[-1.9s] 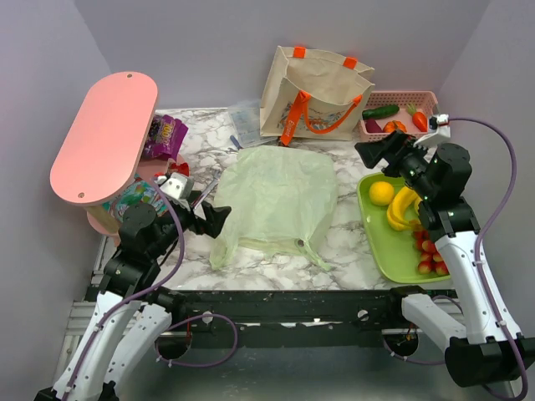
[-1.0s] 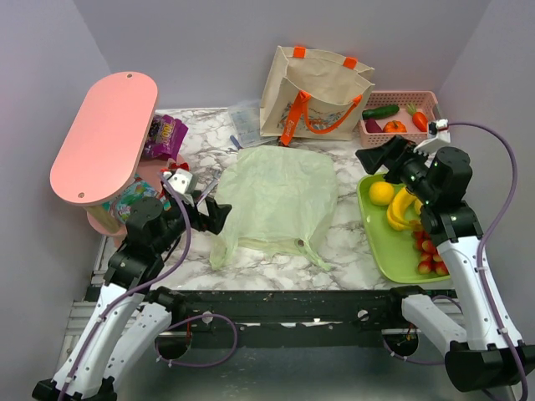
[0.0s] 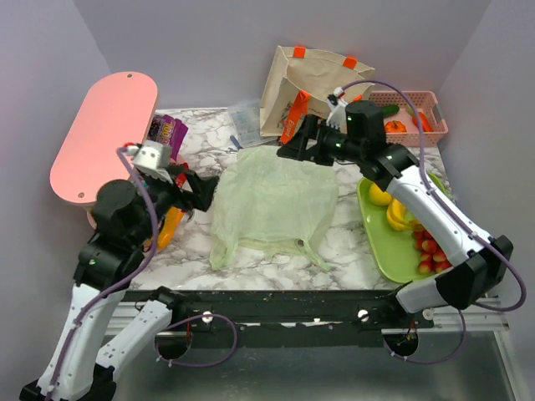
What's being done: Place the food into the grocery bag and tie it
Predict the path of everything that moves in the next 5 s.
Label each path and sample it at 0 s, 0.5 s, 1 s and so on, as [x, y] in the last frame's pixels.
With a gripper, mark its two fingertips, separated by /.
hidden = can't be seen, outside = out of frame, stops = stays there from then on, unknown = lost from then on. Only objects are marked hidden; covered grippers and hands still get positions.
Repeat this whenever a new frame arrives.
pale green plastic grocery bag: [275, 201] [275, 201] [275, 201] [275, 201] [275, 201] [275, 201] [275, 201] [275, 200] [277, 194] [278, 188] [281, 191]
robot's left gripper: [186, 167]/[218, 177] [166, 175]/[200, 178] [204, 213]/[229, 220] [209, 227]/[233, 236] [226, 228]/[249, 242] [268, 239]/[276, 253] [275, 232]/[290, 260] [273, 224]/[289, 246] [289, 217]/[289, 217] [280, 191]/[280, 191] [286, 195]/[286, 195]
robot's right gripper: [280, 151]/[301, 156] [264, 124]/[288, 133] [323, 145]/[356, 152] [367, 173]/[399, 182] [381, 179]/[411, 191] [390, 175]/[419, 191] [386, 174]/[414, 190] [378, 173]/[406, 190] [375, 174]/[403, 190] [375, 178]/[403, 194] [372, 182]/[399, 198]

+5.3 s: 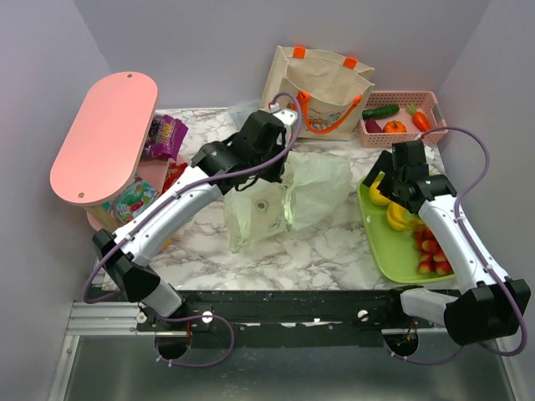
pale green plastic grocery bag: [283, 195] [264, 205] [259, 223] [263, 229] [264, 231] [264, 232] [263, 231] [262, 230] [262, 226] [263, 220] [264, 220]
yellow apple: [381, 193] [381, 193] [381, 193] [381, 193] [381, 193] [381, 192] [377, 185] [374, 178] [366, 164] [349, 154] [326, 173]
bunch of yellow bananas: [402, 210] [402, 210] [402, 210] [402, 210] [403, 209] [404, 207] [401, 204] [399, 201] stops
robot's left gripper: [282, 171]/[282, 171] [254, 166]/[255, 166] [277, 193]/[277, 193] [286, 197]/[286, 197] [288, 200]/[288, 200] [285, 205]/[285, 205] [285, 206]/[285, 206] [283, 204]/[283, 204] [282, 198]/[282, 198] [285, 184]/[285, 184] [287, 185]/[287, 185]
robot's right gripper: [370, 182]/[397, 198] [355, 174]/[381, 188] [372, 180]/[400, 196] [373, 180]/[400, 195] [371, 183]/[398, 197] [371, 188]/[394, 200] [372, 189]/[392, 199] [372, 178]/[392, 190] [362, 154]/[381, 164] [348, 152]/[360, 153] [318, 186]/[326, 181]

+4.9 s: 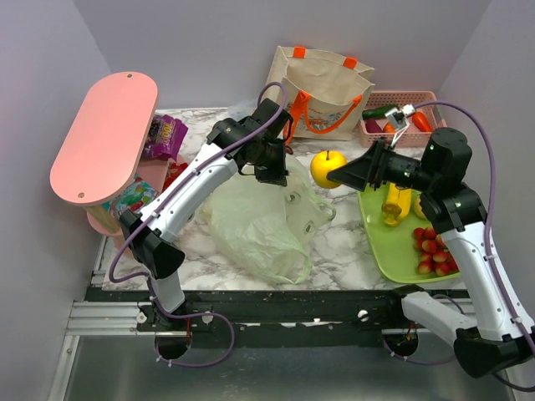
pale green plastic grocery bag: [264, 220] [263, 222] [262, 224] [263, 229] [269, 236] [272, 237] [268, 239] stops
yellow apple: [329, 169] [319, 185] [309, 202] [303, 212] [300, 213] [292, 214] hidden hidden hidden hidden hidden
robot's left gripper: [286, 184]/[286, 184] [289, 187]/[289, 187] [290, 190]/[291, 190] [289, 194]/[289, 194] [289, 195]/[289, 195] [287, 197]/[288, 197] [286, 196]/[286, 196] [285, 196]/[285, 196] [286, 195]/[286, 195] [287, 193]/[288, 193] [266, 188]/[296, 186]
robot's right gripper: [328, 174]/[336, 169] [304, 209]/[311, 202] [299, 212]/[313, 211] [301, 209]/[318, 210] [291, 218]/[309, 220] [288, 217]/[305, 220] [286, 220]/[306, 222] [294, 218]/[313, 219] [293, 230]/[306, 228] [296, 231]/[297, 231] [296, 231]/[297, 231]

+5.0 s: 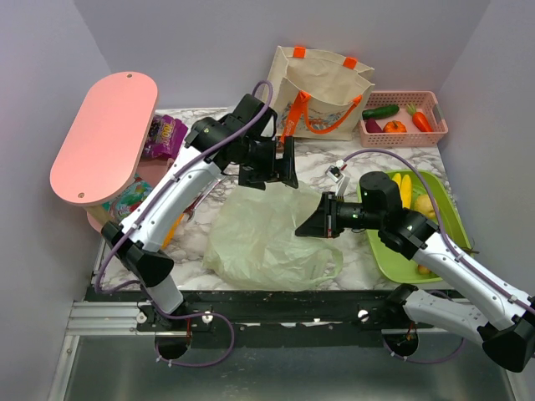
pale green plastic grocery bag: [268, 240] [271, 245] [274, 250] [277, 254] [278, 251] [278, 251] [278, 251] [279, 251] [279, 250] stops
robot's left gripper: [267, 187]/[297, 185] [276, 210]/[298, 206] [291, 217]/[307, 215] [282, 228]/[302, 228] [299, 240]/[330, 246] [303, 246]/[328, 253] [311, 250]/[326, 254] [318, 253]/[318, 253] [311, 250]/[311, 250] [305, 236]/[305, 236] [291, 228]/[291, 228]
robot's right gripper: [296, 231]/[297, 231] [295, 231]/[297, 230] [296, 231]/[297, 231] [313, 199]/[324, 194] [341, 181]/[368, 187] [351, 182]/[381, 190] [354, 175]/[385, 185] [353, 173]/[385, 183] [359, 177]/[391, 188] [359, 183]/[393, 194] [366, 194]/[399, 206]

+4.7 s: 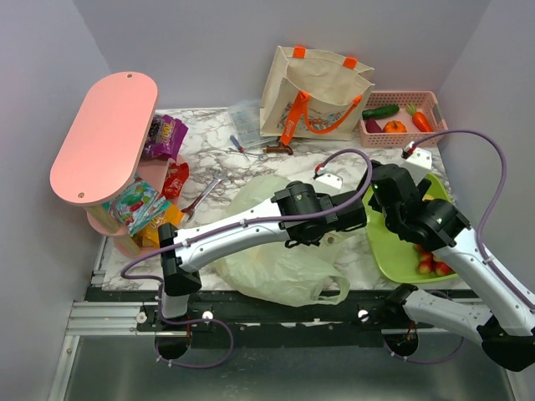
pale green plastic grocery bag: [280, 246] [279, 247] [280, 247] [280, 247] [278, 246] [276, 245] [270, 239] [256, 225] [261, 231] [265, 237] [264, 237]
bunch of yellow bananas: hidden [398, 200] [398, 200] [398, 200] [393, 185] [387, 166] [345, 161] [319, 173] [320, 194] [317, 216] [314, 231]
robot's left gripper: [298, 232]/[298, 232] [292, 235]/[292, 235] [301, 238]/[301, 239] [301, 240]/[301, 240] [300, 237]/[300, 237] [300, 228]/[300, 228] [283, 208]/[283, 208] [259, 186]/[259, 186] [278, 209]/[278, 209] [286, 210]/[286, 210] [292, 204]/[292, 204]
robot's right gripper: [363, 184]/[396, 196] [378, 189]/[408, 205] [382, 198]/[409, 215] [381, 202]/[400, 214] [383, 203]/[397, 212] [385, 177]/[400, 185] [354, 177]/[365, 180] [338, 193]/[346, 192] [341, 208]/[353, 208] [336, 230]/[347, 230] [334, 247]/[344, 246]

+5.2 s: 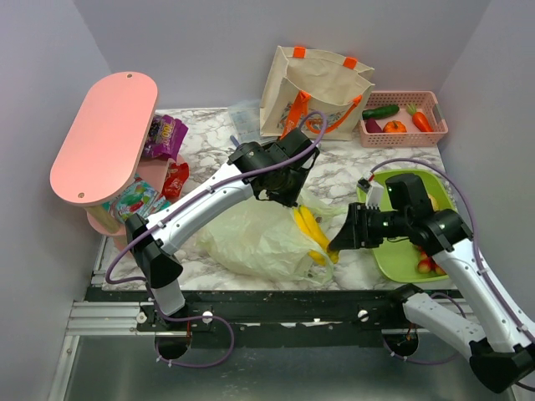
bunch of yellow bananas: [314, 235] [303, 224] [292, 219] [275, 226] [258, 234] stops
robot's right gripper: [331, 245]/[342, 245] [317, 223]/[327, 226] [305, 215]/[312, 222] [294, 217]/[299, 225] [287, 221]/[301, 233] [303, 201]/[327, 205] [325, 166]/[356, 171] [353, 136]/[382, 146] [367, 121]/[394, 131] [381, 118]/[407, 127] [387, 117]/[408, 125]

